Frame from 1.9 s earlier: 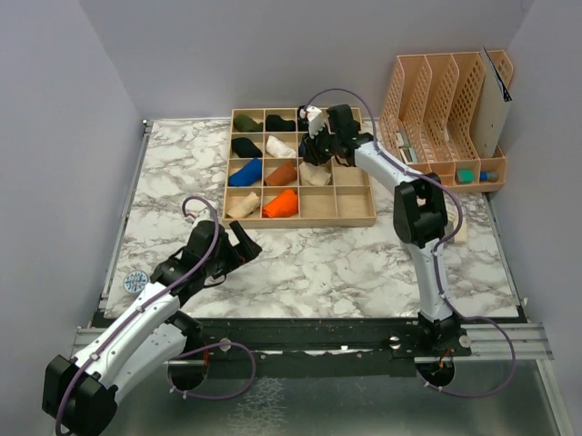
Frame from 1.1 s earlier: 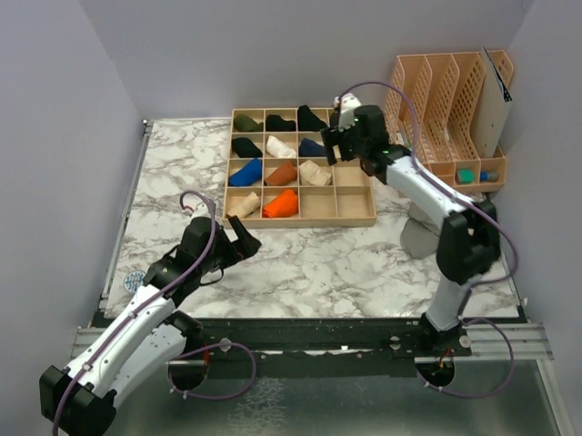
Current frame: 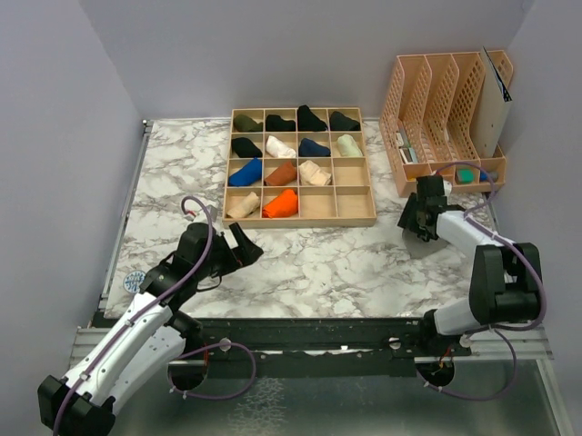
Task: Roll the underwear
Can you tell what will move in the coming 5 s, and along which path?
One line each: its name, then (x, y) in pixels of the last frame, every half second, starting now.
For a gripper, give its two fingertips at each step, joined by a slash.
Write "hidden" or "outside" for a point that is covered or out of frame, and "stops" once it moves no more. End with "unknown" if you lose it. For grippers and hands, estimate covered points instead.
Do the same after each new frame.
grey underwear with cream waistband: (427, 230) (427, 230) (427, 230) (427, 230) (427, 230) (427, 230) (411, 207) (377, 196) (314, 230) (295, 265) (313, 282)
robot's left gripper: (236, 260)/(261, 250) (237, 262)/(262, 251) (238, 262)/(263, 252) (241, 261)/(265, 250) (242, 265)/(265, 254) (242, 268)/(265, 256) (242, 269)/(265, 257) (231, 257)/(256, 244) (222, 255)/(247, 239) (223, 256)/(247, 239) (237, 259)/(263, 246)
robot's right gripper: (406, 226)/(425, 233) (410, 233)/(414, 234) (409, 210)/(409, 210) (406, 214)/(428, 223) (415, 206)/(435, 217) (423, 219)/(428, 223) (427, 197)/(427, 197) (398, 159)/(398, 159) (327, 202)/(327, 202) (316, 222)/(316, 222) (346, 287)/(370, 289)

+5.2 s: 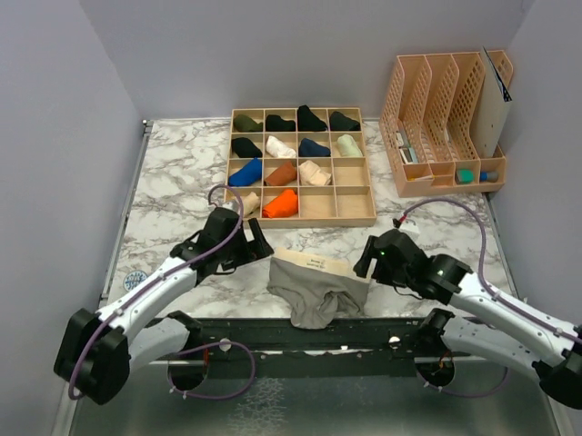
grey underwear with cream waistband: (317, 285) (317, 285) (317, 285) (309, 276) (304, 279) (304, 286) (306, 283) (308, 276) stops
robot's left gripper: (247, 259)/(272, 250) (262, 258)/(285, 257) (279, 252)/(286, 252) (270, 240)/(270, 240) (251, 256)/(251, 256) (259, 256)/(260, 256) (266, 238)/(269, 238) (253, 230)/(276, 231) (251, 277)/(272, 272) (256, 292)/(276, 287) (269, 297)/(272, 296)
robot's right gripper: (356, 267)/(381, 274) (363, 274)/(381, 279) (362, 269)/(362, 269) (355, 250)/(355, 250) (353, 265)/(353, 265) (344, 247)/(344, 247) (353, 232)/(356, 232) (350, 228)/(363, 228) (318, 298)/(327, 296) (317, 309)/(327, 307) (322, 311)/(329, 309)

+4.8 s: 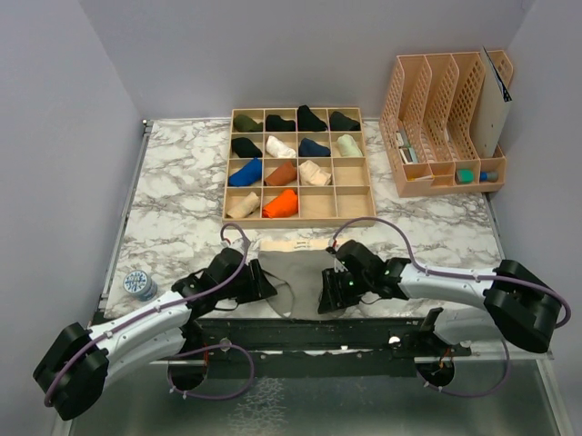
robot's left gripper: (265, 294)/(276, 291) (272, 300)/(272, 300) (257, 304)/(272, 297) (242, 267)/(268, 258) (261, 258)/(271, 256) (266, 253)/(267, 252) (252, 252)/(268, 251) (265, 249)/(279, 248) (264, 280)/(277, 278) (263, 277)/(280, 274) (265, 267)/(284, 265)
robot's right gripper: (319, 311)/(329, 308) (329, 317)/(335, 315) (331, 293)/(341, 290) (324, 272)/(334, 270) (307, 293)/(312, 291) (298, 311)/(301, 309) (292, 304)/(300, 301) (344, 256)/(353, 256) (354, 254)/(362, 254) (346, 241)/(360, 241) (352, 269)/(367, 271)

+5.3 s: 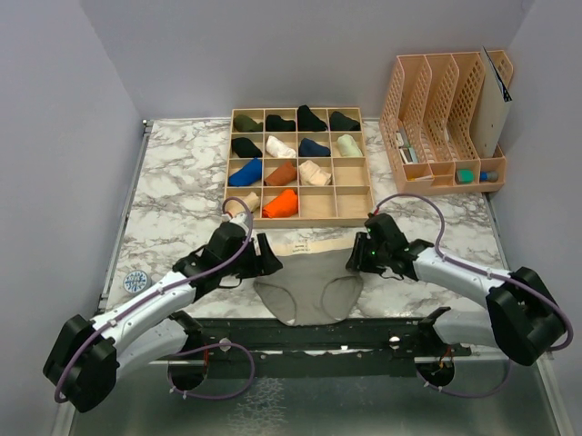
grey underwear with cream waistband: (310, 279) (310, 279) (318, 276) (310, 278) (302, 282) (300, 282) (300, 279) (299, 277) (298, 275) stops
robot's left gripper: (262, 268)/(282, 265) (258, 270)/(278, 267) (255, 268)/(276, 264) (251, 268)/(274, 263) (241, 265)/(263, 253) (237, 265)/(259, 252) (260, 257)/(281, 252) (276, 249)/(294, 247) (282, 244)/(297, 242) (283, 247)/(292, 246) (289, 243)/(289, 243)
robot's right gripper: (348, 266)/(359, 268) (355, 267)/(355, 267) (364, 253)/(364, 253) (328, 255)/(328, 255) (284, 270)/(287, 269) (266, 268)/(277, 266) (303, 294)/(313, 289) (297, 305)/(307, 296) (289, 301)/(299, 292) (292, 292)/(297, 287) (302, 289)/(302, 289)

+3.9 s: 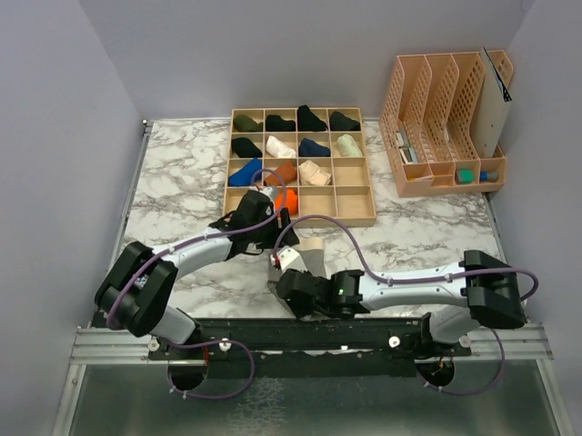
grey underwear with cream waistband: (298, 275) (297, 275) (295, 275) (293, 275) (291, 275) (290, 274) (288, 274) (286, 274) (285, 274) stops
robot's left gripper: (281, 242)/(298, 241) (282, 247)/(294, 246) (288, 244)/(289, 244) (284, 243)/(293, 242) (280, 246)/(293, 245) (279, 247)/(291, 246) (282, 250)/(289, 250) (286, 248)/(286, 248) (276, 237)/(276, 237) (268, 240)/(268, 240) (257, 241)/(257, 241)
robot's right gripper: (290, 303)/(300, 294) (289, 296)/(297, 288) (299, 288)/(299, 288) (300, 293)/(300, 293) (299, 295)/(299, 295) (299, 293)/(299, 293) (300, 292)/(300, 292) (292, 292)/(292, 292) (280, 294)/(280, 294) (274, 297)/(274, 297) (276, 296)/(276, 296)

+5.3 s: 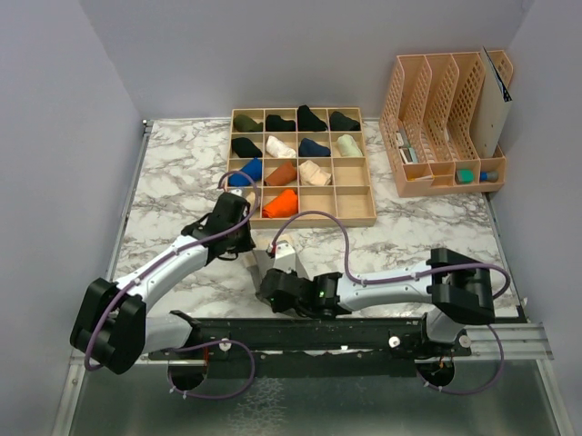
robot's left gripper: (252, 244)/(252, 244) (245, 257)/(245, 257) (234, 270)/(234, 270) (230, 272)/(230, 272) (225, 274)/(240, 262) (229, 286)/(243, 272) (238, 278)/(244, 272) (256, 248)/(267, 243) (244, 246)/(254, 241) (248, 249)/(257, 244) (253, 249)/(259, 246)
robot's right gripper: (269, 296)/(269, 296) (267, 304)/(267, 304) (270, 314)/(270, 314) (269, 318)/(271, 316) (266, 294)/(283, 283) (284, 280)/(305, 273) (291, 287)/(307, 282) (310, 282)/(328, 282) (283, 281)/(299, 278) (264, 261)/(279, 260) (265, 256)/(277, 255)

